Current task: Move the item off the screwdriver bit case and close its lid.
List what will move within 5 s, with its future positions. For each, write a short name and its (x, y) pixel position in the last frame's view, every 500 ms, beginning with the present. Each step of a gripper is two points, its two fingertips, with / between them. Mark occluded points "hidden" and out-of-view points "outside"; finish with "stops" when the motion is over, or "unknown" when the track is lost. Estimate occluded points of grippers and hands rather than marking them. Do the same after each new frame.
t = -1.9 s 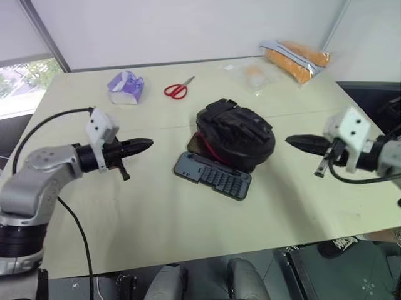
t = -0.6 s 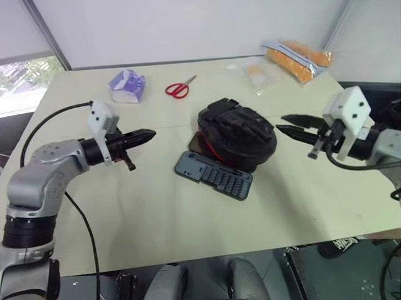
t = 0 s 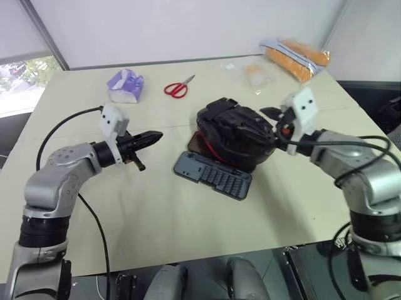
black boxing focus pad: (236, 134) (232, 133) (234, 133) (245, 128) (324, 123) (356, 137) (360, 142) stops
left gripper: (162, 133)/(163, 134) (163, 136)/(164, 138) (161, 135)/(162, 137) (163, 133)/(163, 135) (165, 135)/(166, 136) (166, 134)/(167, 136) (165, 136)/(166, 138) (165, 138)/(166, 140) stops
right gripper: (259, 110)/(246, 131) (237, 120)/(227, 134) (234, 122)/(231, 131) (246, 119)/(243, 127) (321, 111)/(315, 116) (353, 124)/(346, 127) (337, 132)/(325, 136) (296, 140)/(288, 147) (255, 149)/(252, 157) (243, 153)/(244, 161) (242, 156)/(243, 161)

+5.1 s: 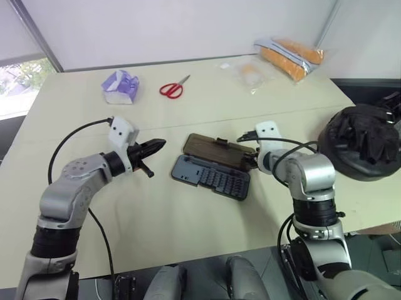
screwdriver bit case with tinted lid: (214, 166) (216, 168) (224, 183) (223, 183) (222, 184) (223, 195) (224, 201) stops
left gripper: (165, 140)/(166, 142) (164, 139)/(165, 141) (164, 139)/(164, 141) (164, 139)/(164, 141) (164, 139)/(164, 141) (163, 139)/(164, 141) (167, 143)/(168, 145) (178, 155)/(178, 157) (192, 176)/(192, 178) (202, 206)/(202, 208) (204, 216)/(203, 218)
right gripper: (242, 157)/(242, 161) (243, 157)/(243, 161) (242, 157)/(242, 160) (242, 160)/(242, 163) (242, 162)/(242, 164) (243, 168)/(243, 170) (242, 166)/(243, 172) (234, 158)/(239, 166) (227, 149)/(235, 161) (219, 150)/(230, 157) (230, 142)/(229, 160)

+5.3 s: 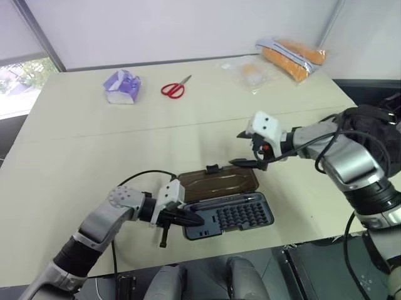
screwdriver bit case with tinted lid: (224, 201) (224, 201) (224, 201) (224, 201) (223, 201) (222, 202) (221, 201) (218, 196) (214, 186) stops
left gripper: (204, 221)/(204, 223) (204, 222)/(203, 223) (204, 222)/(203, 224) (204, 222)/(203, 224) (203, 222)/(202, 224) (202, 222)/(201, 224) (198, 222)/(197, 224) (182, 206)/(182, 208) (163, 173)/(163, 175) (169, 160)/(169, 162) (186, 162)/(186, 164)
right gripper: (236, 137)/(229, 162) (233, 145)/(227, 169) (230, 150)/(224, 172) (226, 158)/(223, 169) (224, 161)/(223, 168) (223, 165)/(222, 169) (222, 167)/(222, 170) (220, 162)/(220, 165) (219, 151)/(220, 154) (220, 148)/(220, 151) (221, 142)/(221, 157)

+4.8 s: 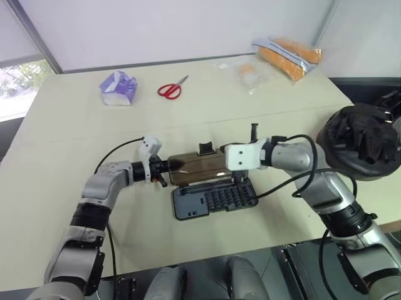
black boxing focus pad: (360, 142) (360, 142) (360, 142) (361, 143) (360, 145) (360, 145) (360, 145) (360, 145) (357, 146) (354, 147) (350, 148)
screwdriver bit case with tinted lid: (212, 184) (214, 183) (214, 184) (216, 191) (218, 197) (218, 197) (218, 197) (217, 197) (216, 196) (215, 194) (214, 192)
left gripper: (185, 162)/(185, 164) (188, 162)/(188, 164) (191, 160)/(191, 162) (197, 181)/(197, 183) (204, 199)/(203, 201) (206, 189)/(206, 191) (209, 180)/(209, 181) (213, 173)/(213, 175) (215, 174)/(214, 176) stops
right gripper: (220, 148)/(221, 152) (230, 135)/(228, 159) (263, 122)/(254, 152) (263, 128)/(254, 157) (258, 141)/(250, 168) (245, 170)/(239, 189) (232, 199)/(229, 209) (220, 219)/(219, 223) (217, 214)/(217, 218) (215, 210)/(215, 213) (212, 205)/(212, 208)

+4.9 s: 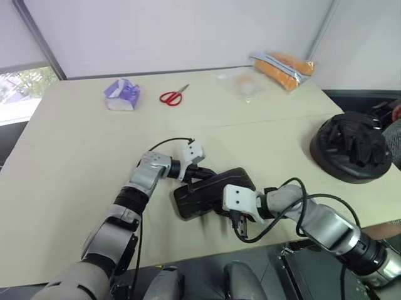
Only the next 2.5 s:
black boxing focus pad: (351, 148) (348, 149) (350, 149) (356, 148) (359, 147) (362, 146)
left gripper: (217, 175)/(217, 177) (216, 171)/(215, 172) (216, 169)/(215, 171) (216, 173)/(215, 175) (208, 166)/(207, 168) (194, 154)/(194, 156)
right gripper: (213, 206)/(213, 209) (209, 202)/(209, 205) (206, 200)/(206, 202) (220, 196)/(220, 199) (246, 181)/(246, 183) (260, 169)/(259, 172)

